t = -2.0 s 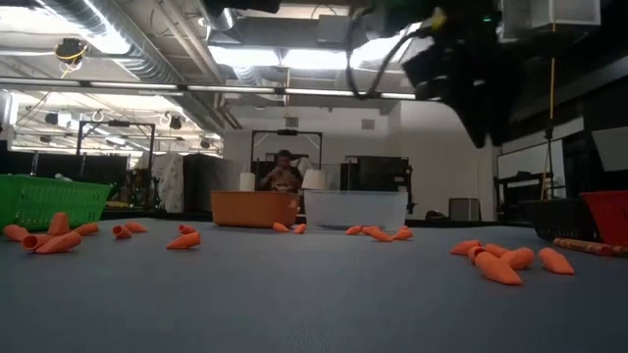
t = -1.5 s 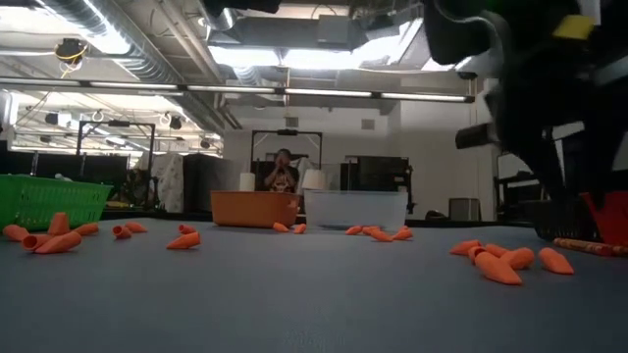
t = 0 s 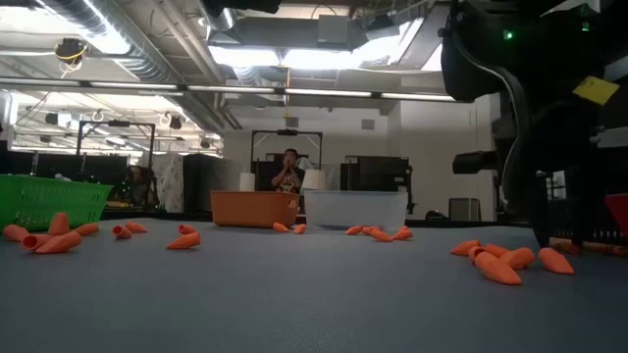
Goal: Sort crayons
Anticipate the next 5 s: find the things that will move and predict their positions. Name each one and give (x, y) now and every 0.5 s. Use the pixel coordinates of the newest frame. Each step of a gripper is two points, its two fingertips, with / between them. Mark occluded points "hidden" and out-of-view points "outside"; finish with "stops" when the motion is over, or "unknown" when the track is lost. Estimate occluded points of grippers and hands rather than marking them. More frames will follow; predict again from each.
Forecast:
red crayon: (563, 245) (528, 243) (494, 242) (379, 193) (317, 164) (279, 152) (271, 170) hidden hidden hidden hidden
robot's left gripper: (281, 9)/(282, 1) (281, 9)/(282, 1) (281, 9)/(282, 1) outside outside outside outside outside outside (283, 7)/outside (292, 13)/(293, 6)
robot's right gripper: (572, 252)/(543, 247) (552, 251)/(549, 250) (510, 247)/(507, 246) (379, 194)/(377, 193) (289, 128)/(289, 126) (278, 143)/(278, 142) (269, 137)/(271, 134) (270, 142)/(273, 135) (307, 117)/(305, 111) (442, 142)/(422, 144) outside/(584, 193)

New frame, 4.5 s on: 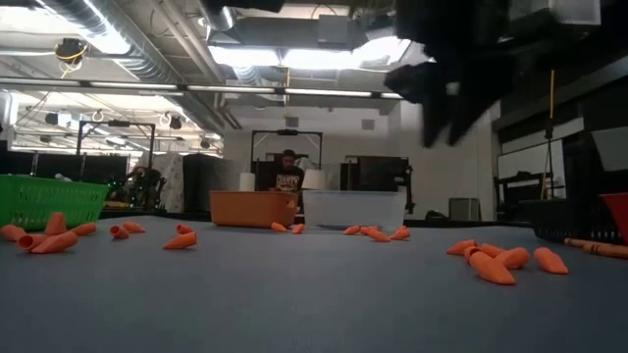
red-orange crayon: (614, 250) (614, 250) (614, 250) (614, 252) (614, 253) (613, 255) (553, 247) (470, 191) (381, 123) (310, 69) hidden
robot's left gripper: (283, 7)/outside (292, 13)/(293, 6) (292, 13)/(294, 5) (292, 13)/(294, 5) (292, 13)/(294, 5) (292, 12)/(294, 5) (292, 12)/(294, 5) (292, 12)/(294, 4) (290, 11)/(293, 0) (289, 14)/(291, 4) outside
robot's right gripper: (442, 142)/(422, 144) outside/(584, 193) outside/(598, 241) outside/(588, 256) outside/(587, 257) (610, 259)/(602, 258) (564, 253)/(557, 251) (405, 184)/(402, 181) (329, 113)/(329, 111) (311, 79)/(312, 80) (303, 26)/(303, 28)

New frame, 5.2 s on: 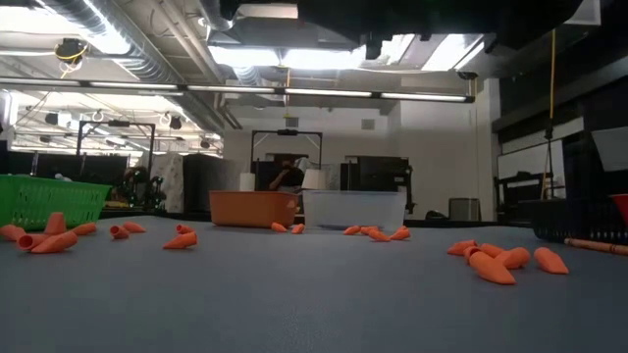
red-orange crayon: hidden hidden hidden hidden (98, 47) (10, 46) hidden hidden hidden hidden hidden
robot's left gripper: outside outside outside outside (182, 39)/(182, 37) outside outside (108, 32)/(112, 21) (188, 50)/(191, 46) (221, 33)/(221, 30) (227, 42)/(227, 42)
robot's right gripper: (302, 7)/(302, 10) outside/(303, 2) (302, 1)/(302, 4) (300, 22)/(303, 34) (362, 164)/(358, 165) (372, 175)/(367, 175) (372, 175)/(366, 174) (402, 195)/(389, 192) (477, 215)/(456, 213) (553, 228)/(524, 226) (615, 227)/(573, 227)

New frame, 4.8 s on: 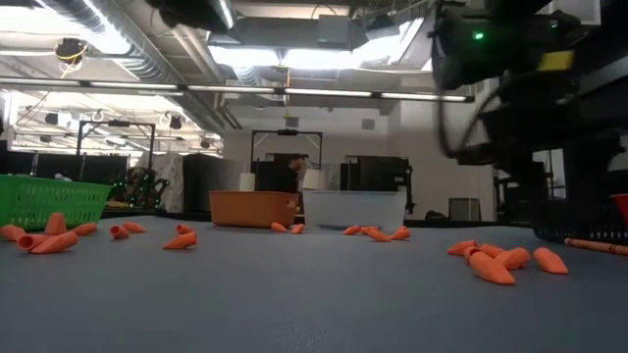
orange crayon: (599, 246) (599, 246) (599, 246) (599, 246) (599, 246) (599, 246) (589, 246) (577, 245) (567, 245) stops
robot's left gripper: (228, 31)/(228, 30) (212, 67)/(212, 67) (202, 100)/(202, 100) (200, 96)/(200, 96) (200, 96)/(200, 96) (200, 96)/(200, 96) (200, 96)/(200, 96) (201, 91)/(200, 91) (186, 61)/(186, 61) (166, 63)/(166, 63) (164, 84)/(164, 84)
robot's right gripper: (584, 227)/(549, 227) (603, 227)/(563, 225) (606, 226)/(566, 224) (612, 226)/(571, 225) (620, 238)/(579, 238) (616, 244)/(575, 243) (621, 245)/(579, 245) (596, 252)/(559, 250) (569, 252)/(561, 252) stops

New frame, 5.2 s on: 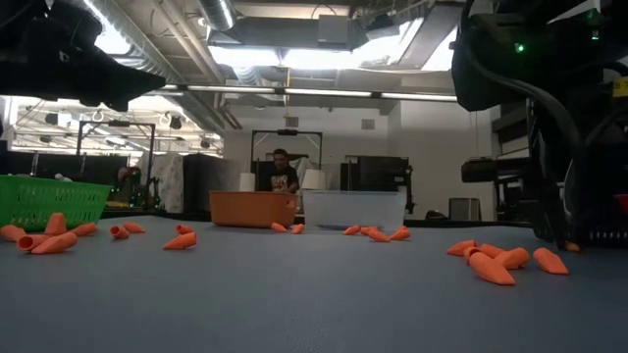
orange crayon: (567, 245) (514, 211) (461, 102) (564, 71) hidden hidden hidden hidden hidden hidden hidden
robot's right gripper: (565, 251)/(559, 251) (501, 221)/(496, 220) (454, 103)/(449, 103) (609, 75)/(601, 79) outside outside outside outside (511, 26)/(511, 26) (517, 19)/(517, 19) (528, 31)/(527, 31)

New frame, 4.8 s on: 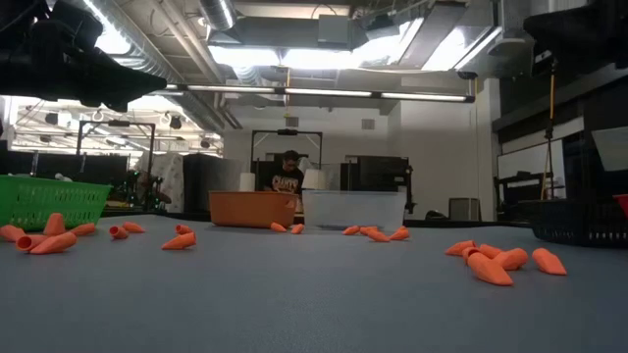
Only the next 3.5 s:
robot's right gripper: (527, 22)/(526, 22) (518, 49)/(518, 49) (504, 85)/(503, 85) (504, 93)/(503, 93) stops

